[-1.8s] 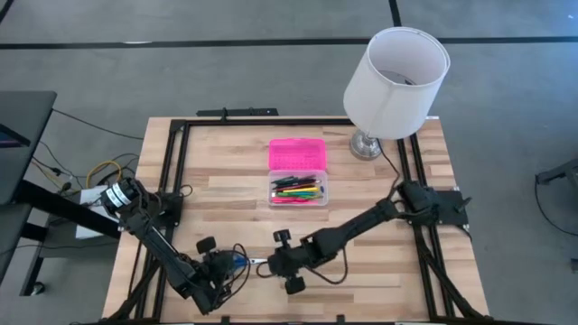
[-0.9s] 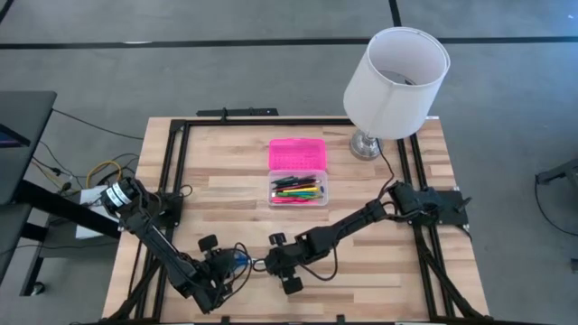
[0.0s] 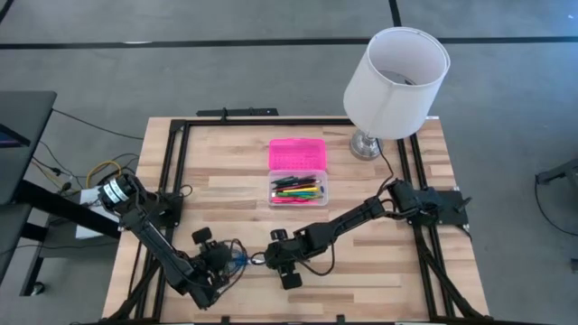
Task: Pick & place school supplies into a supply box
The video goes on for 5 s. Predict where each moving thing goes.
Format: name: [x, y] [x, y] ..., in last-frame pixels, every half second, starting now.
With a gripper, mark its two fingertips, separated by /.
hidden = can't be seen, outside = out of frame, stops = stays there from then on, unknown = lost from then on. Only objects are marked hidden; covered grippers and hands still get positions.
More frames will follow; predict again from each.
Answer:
robot's left gripper: [225, 247]/[227, 254] [220, 241]/[222, 244] [219, 245]/[221, 248] [219, 247]/[221, 250] [219, 251]/[221, 254] [220, 259]/[222, 263] [223, 263]/[224, 267] [231, 273]/[232, 277] [243, 278]/[243, 282] [241, 280]/[241, 284] [236, 278]/[236, 282]
robot's right gripper: [273, 268]/[272, 264] [273, 270]/[271, 266] [273, 265]/[272, 260] [268, 249]/[268, 245] [267, 254]/[266, 249] [267, 246]/[266, 242] [265, 236]/[265, 232] [261, 229]/[261, 225] [268, 250]/[267, 246] stops

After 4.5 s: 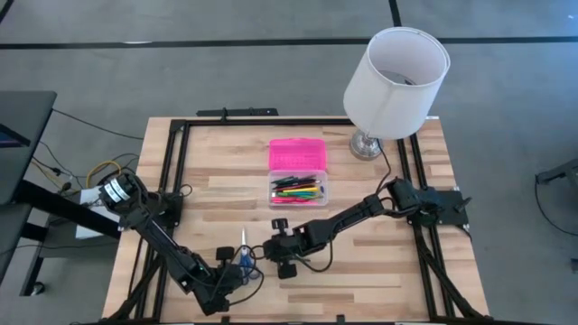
blue-handled scissors: [246, 258] [246, 258] [247, 258] [251, 258] [255, 258] [256, 258] [256, 258] [258, 253] [260, 249] [264, 244] [268, 239]
robot's left gripper: [241, 280]/[241, 284] [236, 278]/[236, 282] [230, 269]/[230, 273] [241, 268]/[241, 272] [248, 264]/[248, 268] [251, 268]/[251, 272] [256, 260]/[257, 264] [246, 236]/[247, 239] stops
robot's right gripper: [271, 253]/[270, 248] [271, 253]/[270, 249] [269, 255]/[269, 250] [271, 260]/[270, 255] [274, 252]/[274, 248] [267, 262]/[268, 257] [268, 262]/[269, 258] [264, 270]/[265, 265] [263, 272]/[263, 267] [268, 257]/[268, 252] [277, 246]/[277, 242]

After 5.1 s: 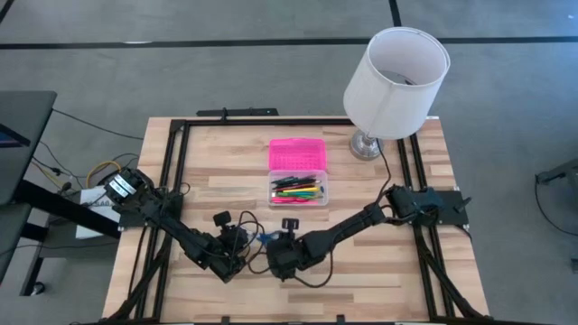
blue-handled scissors: [268, 238] [267, 239] [267, 239] [267, 238] [268, 237] [274, 232] [296, 212] [304, 200] [304, 193] [303, 186] [304, 186]
robot's left gripper: [244, 233]/[245, 236] [244, 233]/[245, 236] [243, 232]/[244, 236] [233, 245]/[234, 248] [224, 259]/[225, 262] [225, 258]/[225, 262] stops
robot's right gripper: [277, 246]/[278, 241] [277, 246]/[278, 235] [278, 244]/[279, 239] [280, 242]/[281, 238] [281, 243]/[282, 239] [284, 241]/[284, 237] [303, 221]/[303, 217] [320, 193]/[320, 189] [318, 188]/[318, 184] [316, 191]/[316, 188] [314, 194]/[314, 190]

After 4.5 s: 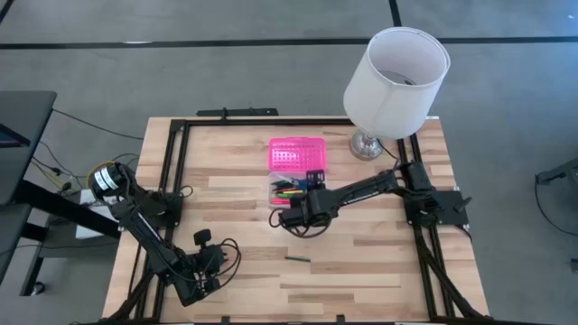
green crayon: [297, 259] [297, 259] [297, 259] [297, 259] hidden hidden hidden hidden hidden [294, 215] hidden
robot's right gripper: [316, 191]/[316, 188] [314, 194]/[314, 190] [316, 193]/[316, 184] [308, 220]/[308, 211] [297, 267]/[296, 257] [297, 264]/[297, 256] [301, 263]/[301, 257] [300, 260]/[300, 259] [299, 257]/[299, 257] [300, 231]/[300, 231] [297, 198]/[297, 198]

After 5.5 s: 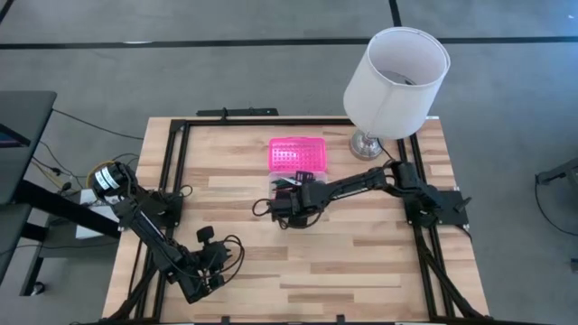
blue-handled scissors: [307, 186] [307, 193] [307, 199] [307, 206] [309, 223] [312, 240] [312, 246] [312, 246] [312, 246] [316, 244] [320, 240]
green crayon: hidden hidden hidden hidden hidden hidden [301, 262] [301, 262] [301, 262] [306, 260] [312, 257]
clear supply box with pink lid: [297, 172] [297, 179] [297, 185] [296, 191] [297, 209] [298, 227] [299, 234] [299, 234] [299, 234] [301, 233] [304, 231]
robot's left gripper: [231, 251]/[231, 255] [231, 251]/[231, 255] [231, 251]/[231, 255] [231, 251]/[231, 255] [232, 245]/[233, 249] [240, 229]/[241, 232] [238, 209]/[240, 212] [252, 200]/[254, 203] [258, 198]/[259, 201] [261, 200]/[262, 203] [264, 205]/[265, 208]
robot's right gripper: [297, 196]/[298, 193] [289, 198]/[289, 194] [291, 206]/[292, 202] [293, 223]/[292, 219] [297, 253]/[295, 248] [302, 270]/[300, 266] [300, 276]/[300, 271] [320, 286]/[321, 281] [332, 272]/[334, 268] [335, 264]/[337, 260] [338, 258]/[340, 254]

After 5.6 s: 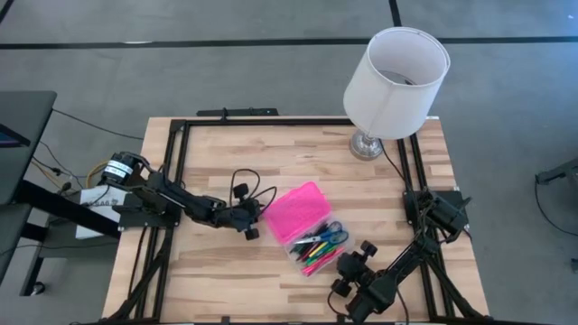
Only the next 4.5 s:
blue-handled scissors: [325, 237] [328, 232] [329, 230] [329, 231] [329, 232] [327, 233] [326, 231] [325, 231] [321, 230] [314, 228]
green crayon: [319, 255] [325, 251] [327, 250] [328, 250] [332, 251] [333, 251] [332, 250] [332, 250] [328, 248] [323, 246]
clear supply box with pink lid: [307, 229] [308, 227] [309, 226] [310, 227] [310, 232] [308, 236] [306, 236] [305, 237] [301, 235] [295, 234]
robot's left gripper: [266, 207]/[267, 210] [267, 212]/[268, 216] [267, 211]/[268, 214] [268, 212]/[268, 216] [268, 226]/[268, 229] [266, 240]/[265, 244] [263, 249]/[262, 252] [265, 220]/[265, 223] [266, 228]/[266, 232] [264, 237]/[263, 241]
robot's right gripper: [338, 256]/[341, 252] [339, 250]/[342, 247] [341, 249]/[343, 246] [341, 250]/[344, 246] [346, 249]/[348, 245] [347, 252]/[349, 248] [345, 248]/[347, 244] [347, 247]/[349, 243] [342, 240]/[343, 236] [339, 234]/[340, 231]

